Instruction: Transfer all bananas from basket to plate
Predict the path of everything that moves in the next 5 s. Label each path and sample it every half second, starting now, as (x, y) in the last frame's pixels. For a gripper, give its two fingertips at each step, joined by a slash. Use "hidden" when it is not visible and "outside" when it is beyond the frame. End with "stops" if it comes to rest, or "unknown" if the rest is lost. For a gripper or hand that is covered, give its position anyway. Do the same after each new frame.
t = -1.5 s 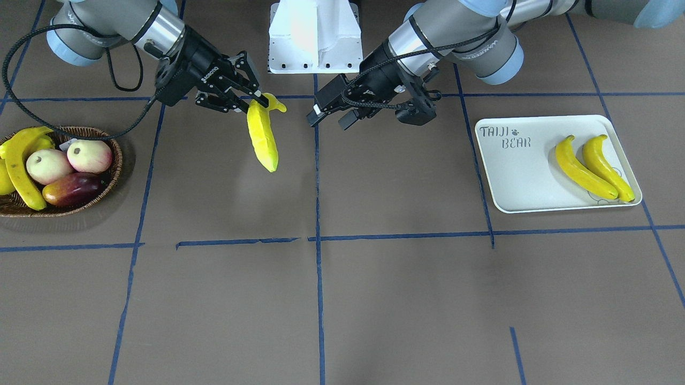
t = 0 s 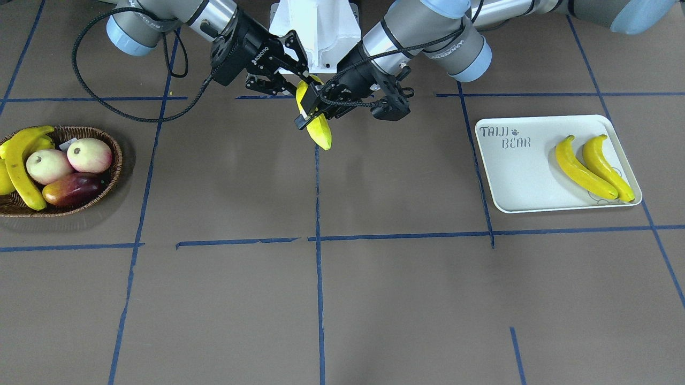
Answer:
yellow banana: (314, 115) (334, 125) (356, 134) (425, 147) (494, 160) (562, 174) stops
robot's left gripper: (308, 127)/(297, 126) (313, 130)/(303, 129) (356, 151)/(348, 152) (441, 177)/(434, 181) (518, 174)/(512, 179) (566, 184)/(561, 190) (575, 188)/(570, 195) (600, 173)/(584, 190) (585, 160)/(567, 170) (564, 156)/(544, 163) (563, 155)/(543, 162)
robot's right gripper: (316, 86)/(305, 96) (317, 76)/(288, 102) (277, 96)/(243, 117) (217, 138)/(176, 150) (151, 157)/(108, 167) (108, 158)/(64, 169) (105, 155)/(61, 167) (91, 156)/(46, 167) (39, 155)/outside outside (16, 149)/outside

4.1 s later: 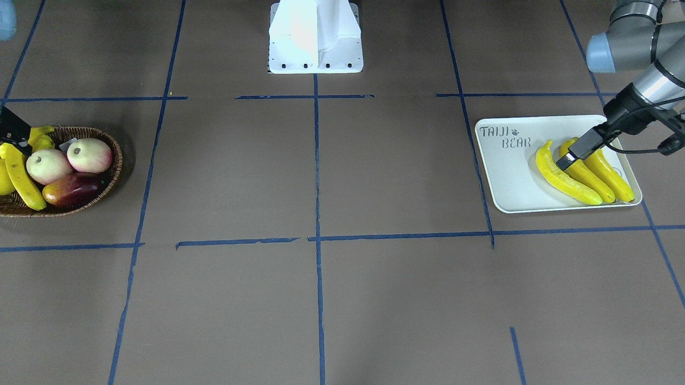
robot's left gripper: (580, 159)/(561, 168) (564, 156)/(543, 163) (563, 155)/(543, 162) (564, 154)/(543, 161) (563, 154)/(543, 161) (563, 154)/(542, 162) (561, 155)/(541, 162) (561, 156)/(540, 163) (560, 156)/(539, 163) (558, 155)/(537, 162) (554, 154)/(532, 160)
robot's right gripper: (30, 154)/outside outside (18, 150)/outside (26, 153)/outside (28, 155)/outside (32, 155)/outside (19, 158)/outside stops

